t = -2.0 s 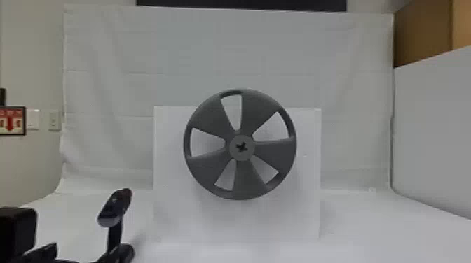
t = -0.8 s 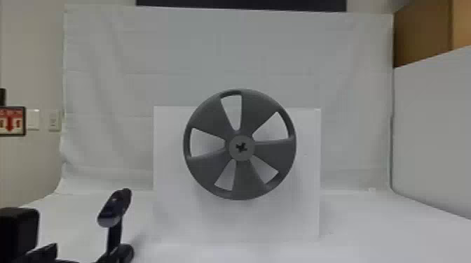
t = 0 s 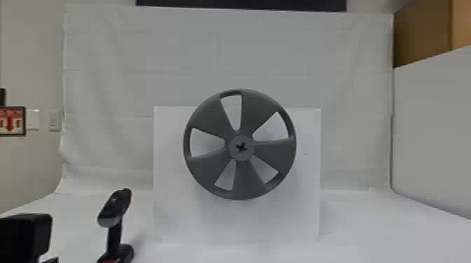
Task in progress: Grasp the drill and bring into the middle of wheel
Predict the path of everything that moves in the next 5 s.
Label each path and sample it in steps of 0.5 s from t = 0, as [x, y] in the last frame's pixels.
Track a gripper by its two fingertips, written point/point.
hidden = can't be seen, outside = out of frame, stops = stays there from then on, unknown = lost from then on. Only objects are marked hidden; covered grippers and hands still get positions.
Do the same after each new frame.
robot's left gripper: [64, 262]/outside [63, 257]/[120, 260] [77, 252]/[130, 253] [93, 243]/[142, 243] [98, 238]/[145, 236] [99, 235]/[144, 233] [98, 233]/[143, 231] [99, 230]/[143, 229] [107, 231]/[137, 230] [117, 239]/[130, 238] [117, 238]/[128, 237]

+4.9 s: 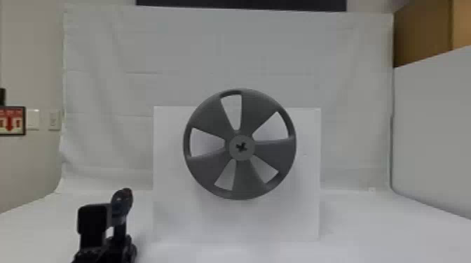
dark blue cordless drill: [119, 224] [117, 221] [107, 211] [121, 200] [154, 191] [190, 184] [219, 189] [223, 189] stops
robot's left gripper: [118, 239]/[128, 238] [116, 235]/[126, 235] [103, 225]/[114, 224] [104, 201]/[116, 201] [140, 197]/[153, 199] [187, 202]/[199, 206] [214, 207]/[225, 212] [218, 207]/[230, 211] [220, 206]/[230, 210] stops

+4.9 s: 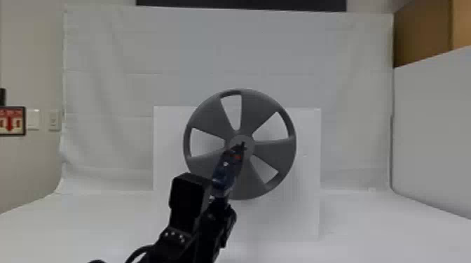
dark blue cordless drill: [224, 187] [223, 187] [222, 187] [222, 186] [219, 185] [202, 184] [169, 197] [145, 215] [139, 225] [139, 228] [139, 231]
robot's left gripper: [218, 204]/[228, 207] [217, 203]/[228, 207] [217, 203]/[227, 206] [217, 202]/[227, 206] [216, 202]/[227, 205] [202, 201]/[213, 204] [167, 212]/[178, 213] [142, 235]/[153, 235] [137, 243]/[148, 243] [137, 246]/[148, 246] [137, 249]/[148, 249]

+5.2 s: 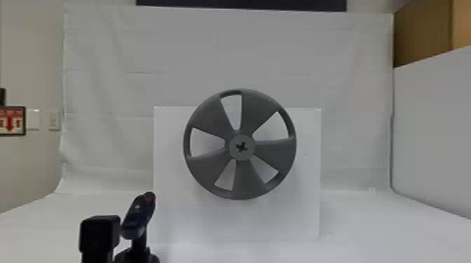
robot's left gripper: [137, 251]/[148, 251] [132, 252]/[153, 252] [113, 258]/[161, 257] [116, 252]/[163, 255] [105, 253]/[145, 260] [69, 251]/[110, 257] [39, 233]/[89, 232] [45, 220]/[97, 219] [41, 223]/[93, 223] [32, 228]/[86, 228] [31, 231]/[84, 232]

